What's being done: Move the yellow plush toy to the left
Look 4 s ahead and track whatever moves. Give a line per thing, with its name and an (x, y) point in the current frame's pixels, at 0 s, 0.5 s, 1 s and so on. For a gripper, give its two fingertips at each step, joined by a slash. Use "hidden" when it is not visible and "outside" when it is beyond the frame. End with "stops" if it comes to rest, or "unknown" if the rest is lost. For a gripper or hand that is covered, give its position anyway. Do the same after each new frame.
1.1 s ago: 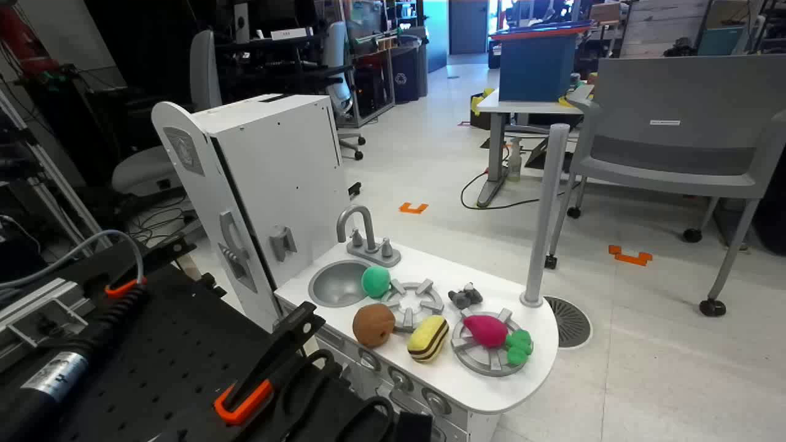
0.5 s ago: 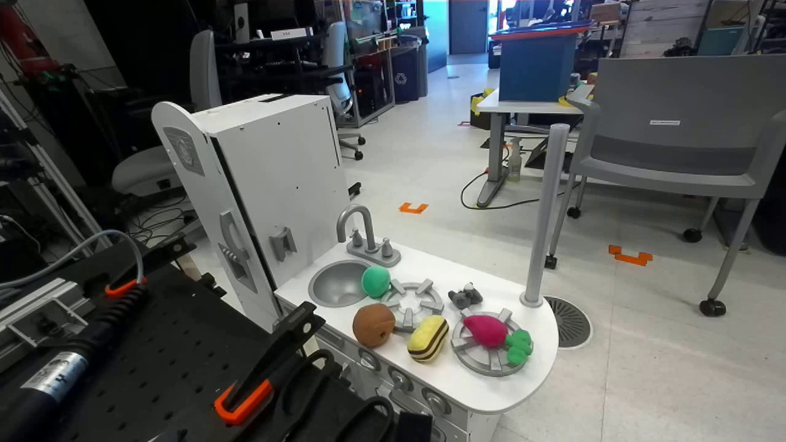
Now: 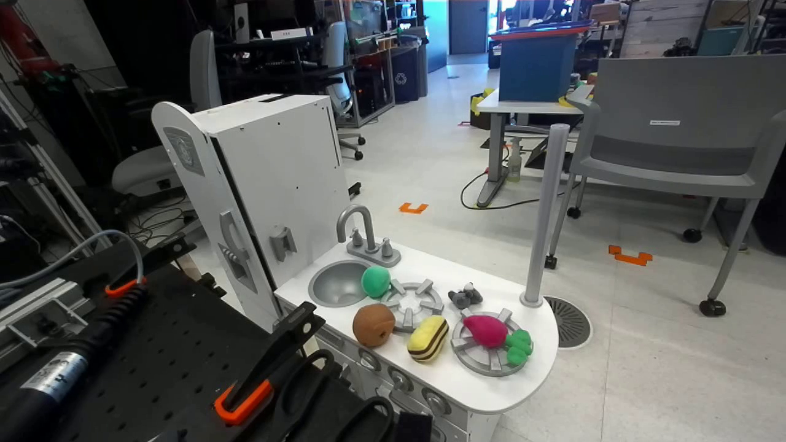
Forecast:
yellow striped plush toy: (427, 339) (427, 339) (427, 339) (427, 339) (427, 339) (426, 335) (420, 315) (414, 297) (409, 288)
gripper: outside (406, 143)/(353, 139) (451, 261)/(408, 244) (459, 318)/(424, 294) (448, 338)/(416, 313) (445, 338)/(421, 320) (432, 326)/(424, 320) (423, 295)/(419, 292) (420, 283)/(410, 276)

